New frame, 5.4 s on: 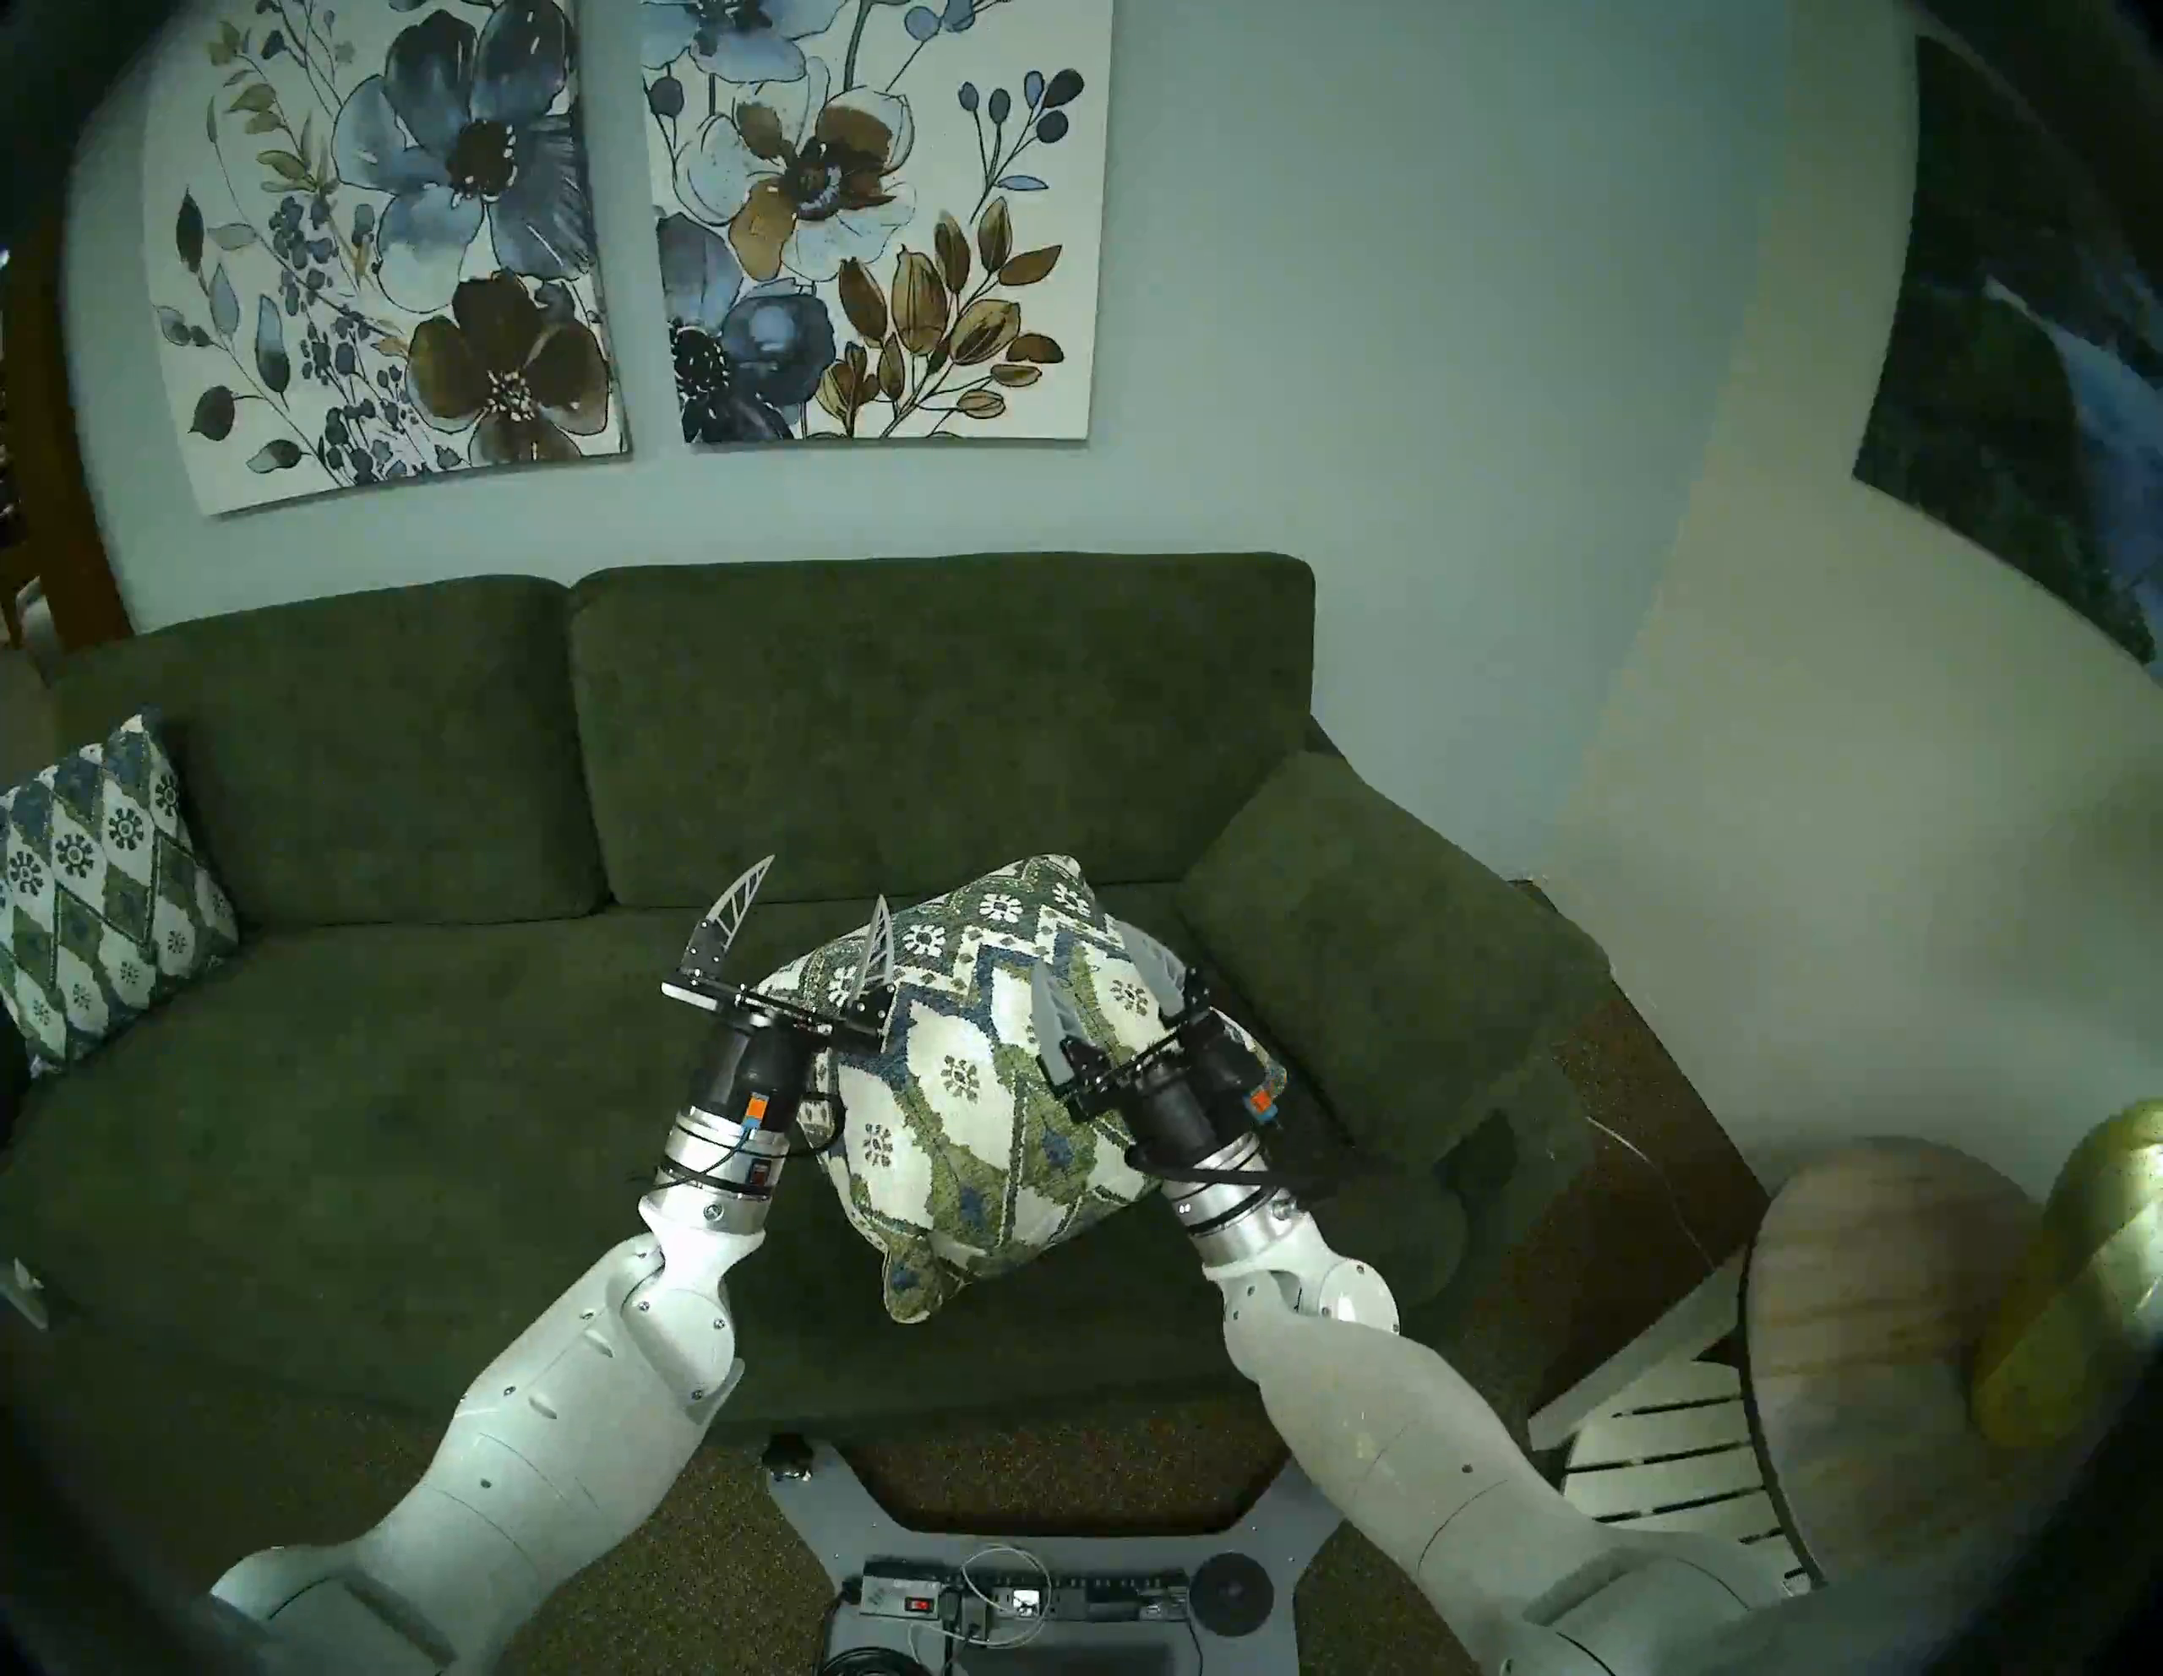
green and white patterned cushion: (997, 1071) (997, 1078) (990, 1091) (980, 1086) (970, 1081) (990, 1088) (984, 1098) (984, 1113) stops
robot's left gripper: (745, 907)/(853, 943) (803, 1062)/(891, 1103) (817, 1139)/(897, 1181) (814, 1163)/(895, 1201) (800, 1138)/(883, 1166) (835, 1138)/(918, 1163) (833, 1206)/(921, 1227) (804, 1257)/(893, 1279) (790, 1268)/(882, 1290) (865, 1233)/(960, 1260) (841, 1127)/(939, 1159)
robot's right gripper: (1143, 971)/(1070, 1011) (1085, 1156)/(1018, 1195) (1095, 1229)/(1029, 1260) (1104, 1250)/(1038, 1279) (1040, 1176)/(974, 1223) (1002, 1081)/(928, 1140) (1123, 983)/(1054, 1017) (1107, 1113)/(1041, 1142) (1129, 1122)/(1064, 1149) (1137, 1113)/(1070, 1137) (1126, 1106)/(1058, 1128)

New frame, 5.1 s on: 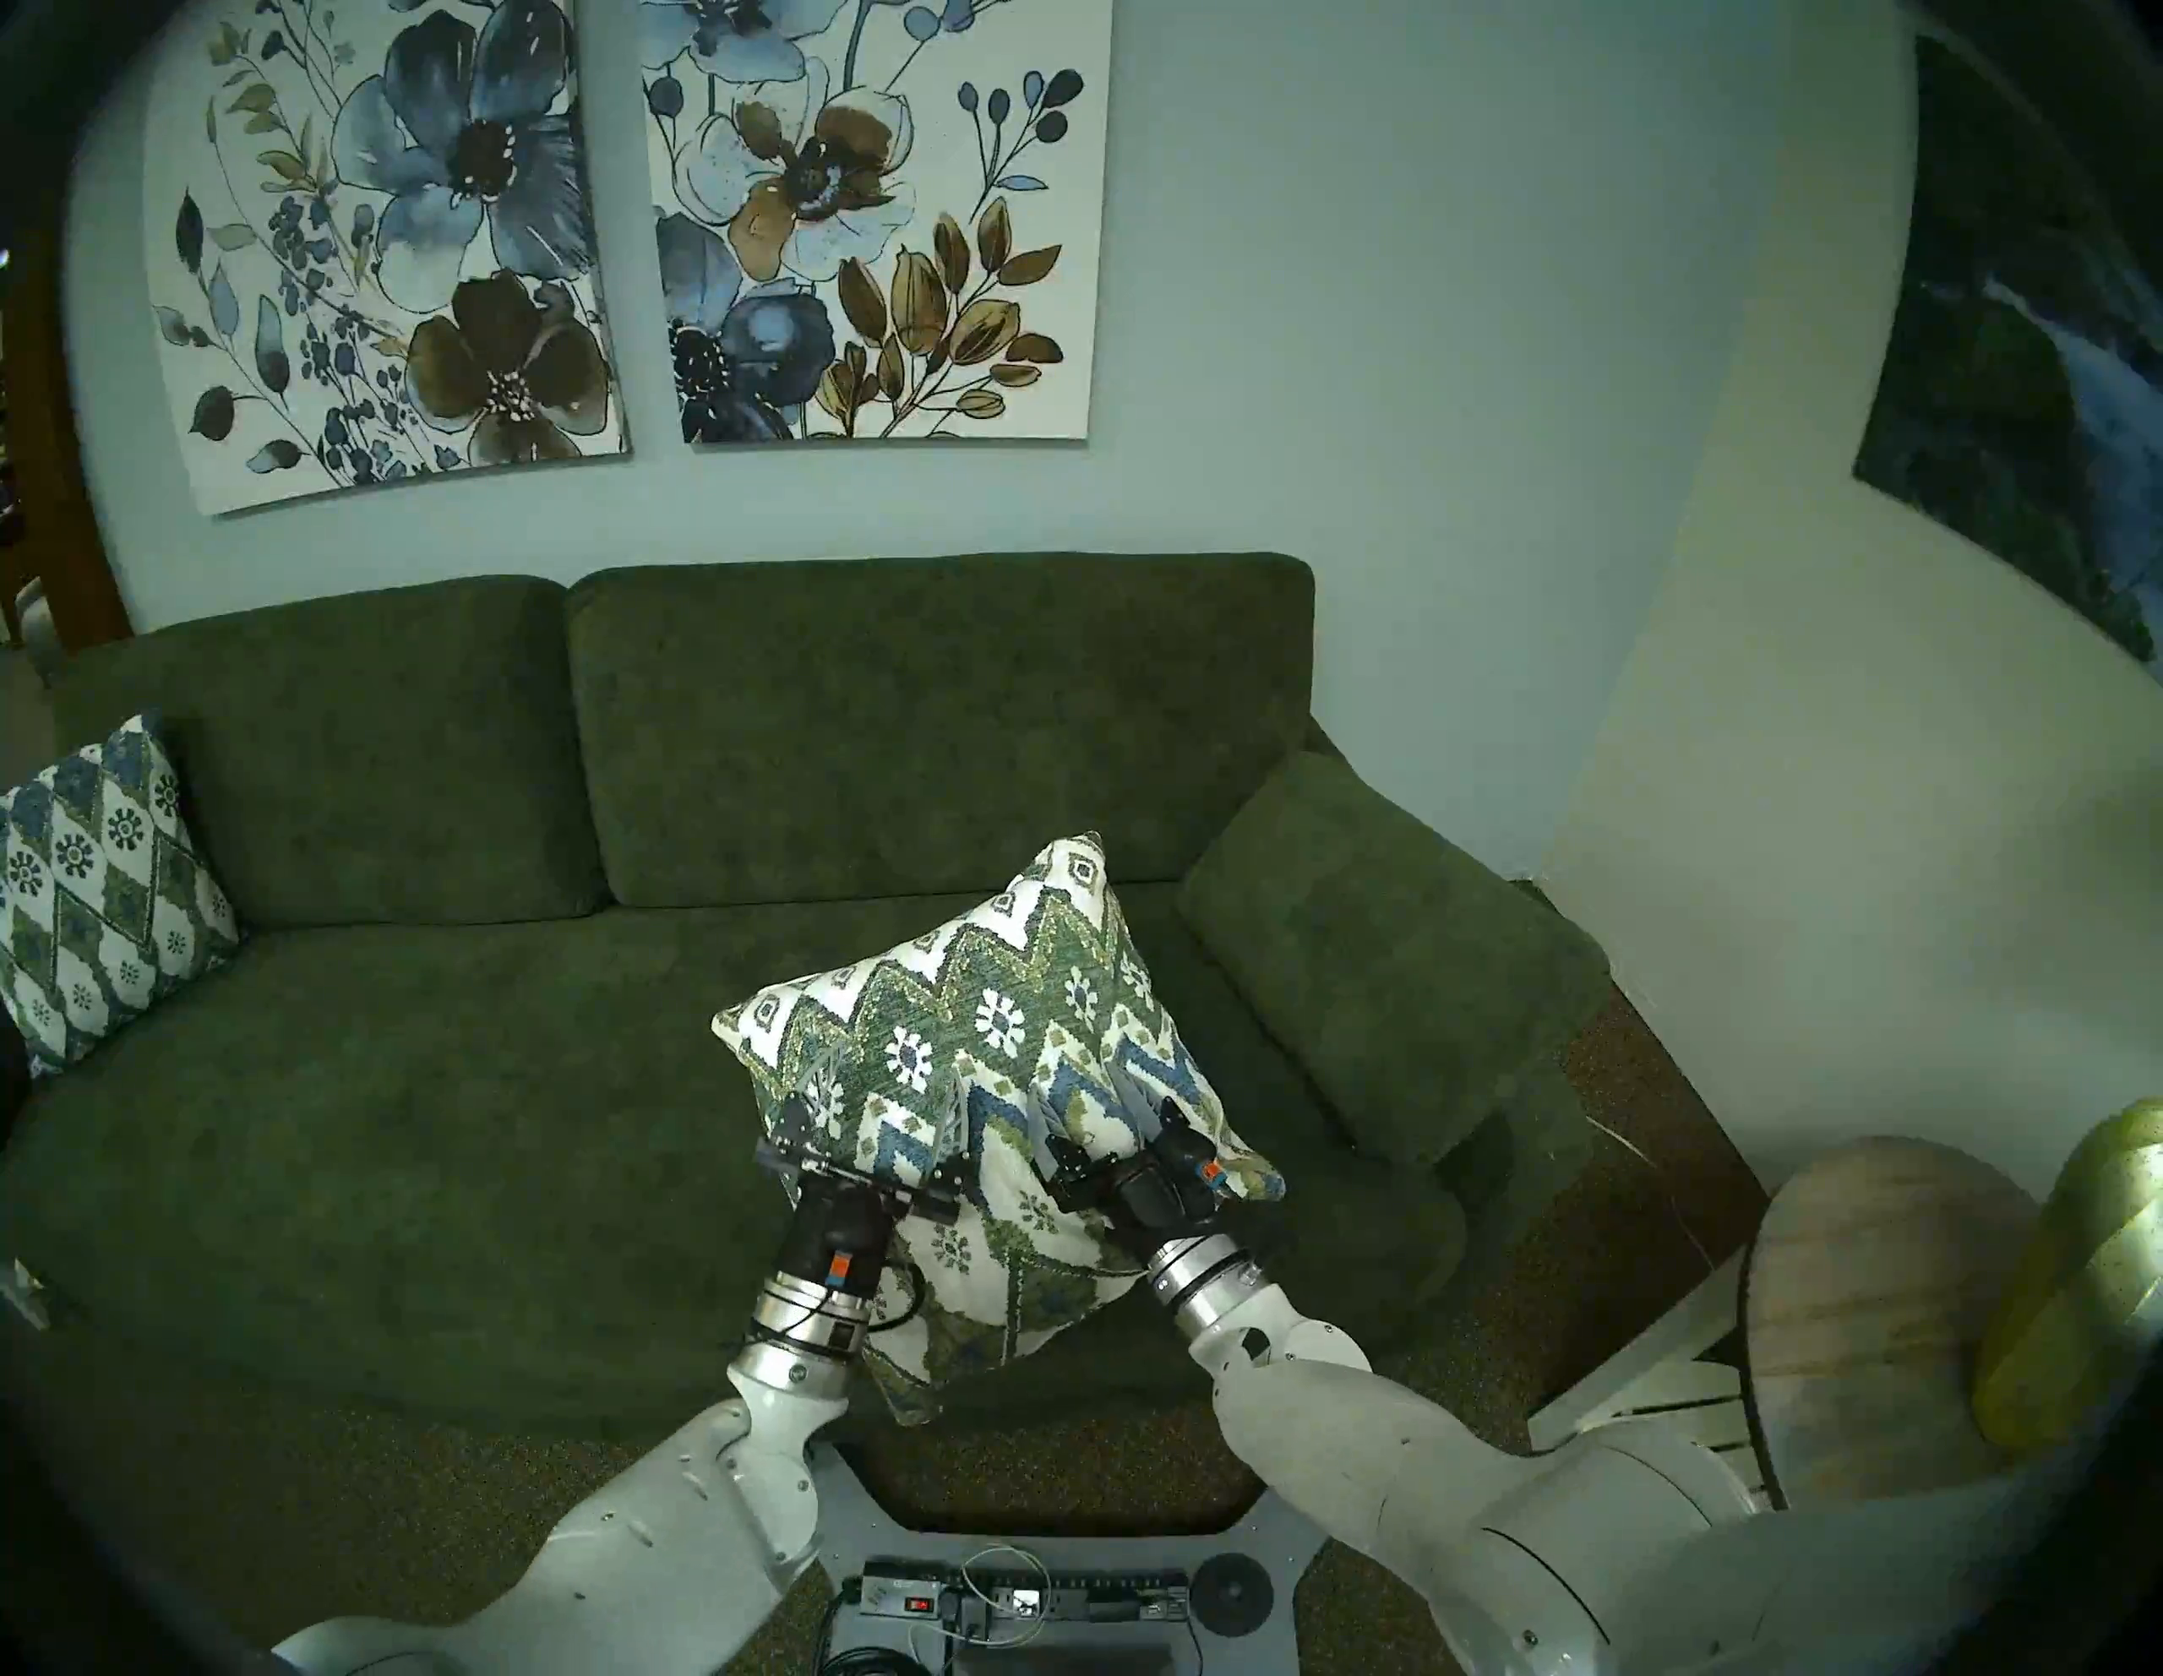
robot's left gripper: (832, 1086)/(932, 1119) (775, 925)/(881, 967) (820, 1060)/(899, 1116) (789, 1104)/(857, 1159) (816, 1105)/(884, 1154) (829, 1128)/(897, 1168) (823, 1156)/(895, 1190) (816, 1086)/(897, 1109) (861, 948)/(953, 974) (872, 854)/(972, 885) (796, 795)/(903, 830)
robot's right gripper: (1122, 1111)/(1055, 1133) (1115, 1118)/(1048, 1142) (1116, 1116)/(1049, 1141) (1116, 1116)/(1049, 1146) (1129, 1120)/(1064, 1154) (1141, 1143)/(1076, 1174) (1142, 1161)/(1076, 1189) (1140, 1096)/(1073, 1129) (1131, 974)/(1063, 1010) (1132, 859)/(1060, 897) (1223, 769)/(1148, 806)

